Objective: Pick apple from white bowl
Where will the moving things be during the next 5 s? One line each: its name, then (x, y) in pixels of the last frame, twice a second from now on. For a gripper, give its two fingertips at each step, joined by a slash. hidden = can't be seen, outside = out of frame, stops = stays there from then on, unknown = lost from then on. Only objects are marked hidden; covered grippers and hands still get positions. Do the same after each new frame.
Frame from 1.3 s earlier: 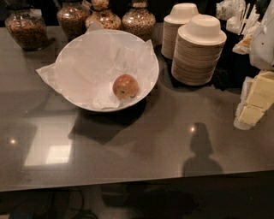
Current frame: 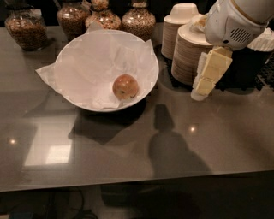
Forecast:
robot gripper: (198, 98)/(191, 28) (188, 96)/(185, 29) (168, 92)/(165, 30) (145, 86)/(144, 35) (131, 79)/(130, 50) (126, 87)/(123, 52) (125, 93)/(122, 56) (125, 97)/(122, 62) (125, 99)/(123, 68) (124, 101)/(123, 73) (123, 100)/(123, 76)

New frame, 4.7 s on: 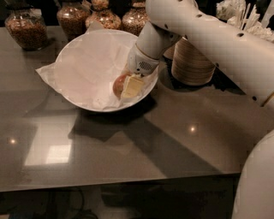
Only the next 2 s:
red apple: (126, 87) (126, 87) (126, 85) (127, 80) (130, 72)
robot gripper: (124, 101)/(123, 75) (123, 100)/(123, 76) (123, 97)/(123, 75) (124, 93)/(124, 70) (128, 87)/(127, 62)

